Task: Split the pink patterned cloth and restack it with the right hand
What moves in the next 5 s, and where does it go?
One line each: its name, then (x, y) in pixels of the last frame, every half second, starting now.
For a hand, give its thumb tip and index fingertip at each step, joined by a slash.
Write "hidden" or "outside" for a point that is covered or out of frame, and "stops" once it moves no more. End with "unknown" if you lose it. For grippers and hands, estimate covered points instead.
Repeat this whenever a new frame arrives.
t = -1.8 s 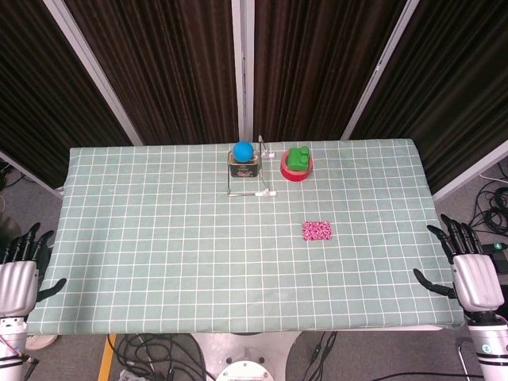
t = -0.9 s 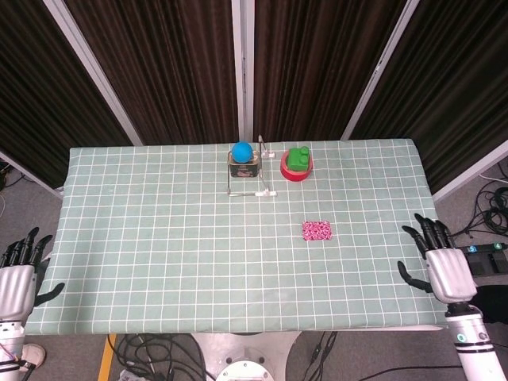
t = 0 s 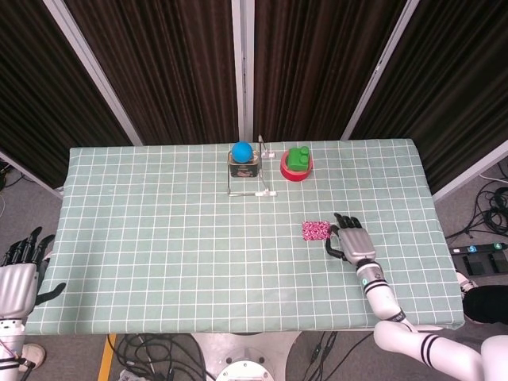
pink patterned cloth piece: (317, 230) (300, 232) (283, 235) (273, 239) stops
pink patterned cloth piece: hidden hidden (317, 231) (318, 231) (317, 233) (318, 243) (319, 248) (320, 252) stops
left robot hand: (65, 284)/(54, 236) (62, 287)/(50, 238) (61, 288)/(48, 240) (61, 288)/(49, 240) (61, 289)/(50, 240) (63, 289)/(50, 241) (61, 291)/(48, 243) (61, 291)/(48, 243) (61, 291)/(48, 243) (59, 292)/(46, 244) (57, 294)/(44, 246)
right robot hand: (328, 240)/(329, 231) (308, 240)/(309, 231) (293, 240)/(294, 230) (297, 238)/(297, 229) (318, 236)/(319, 227) (319, 247)/(321, 237) (323, 248)/(322, 239) (318, 252)/(317, 243) (316, 249)/(318, 233) (316, 245)/(316, 225) (316, 242)/(315, 218)

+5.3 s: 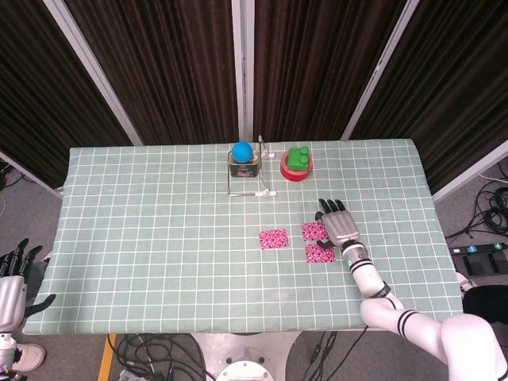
pink patterned cloth piece: (316, 231) (316, 230) (307, 229) (276, 234) (269, 236) stops
right robot hand: (317, 241)/(316, 219) (316, 241)/(315, 220) (307, 239)/(308, 220) (277, 244)/(276, 224) (269, 247)/(269, 225) (270, 248)/(269, 226) (284, 251)/(283, 229) (311, 257)/(314, 235) (316, 263)/(319, 240) stops

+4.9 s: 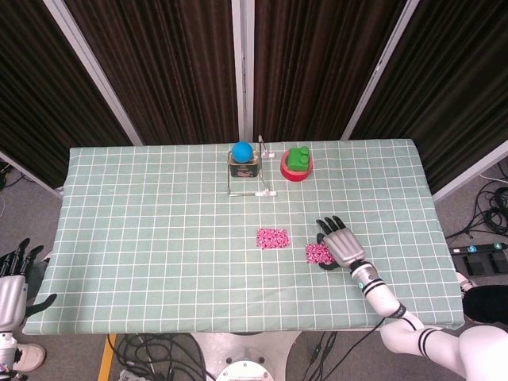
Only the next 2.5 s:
pink patterned cloth piece: (320, 253) (321, 249) (287, 243) (271, 238) stops
right robot hand: (320, 264)/(319, 242) (321, 259)/(318, 237) (287, 253)/(284, 231) (274, 248)/(271, 227) (291, 245)/(288, 221) (320, 239)/(317, 211)

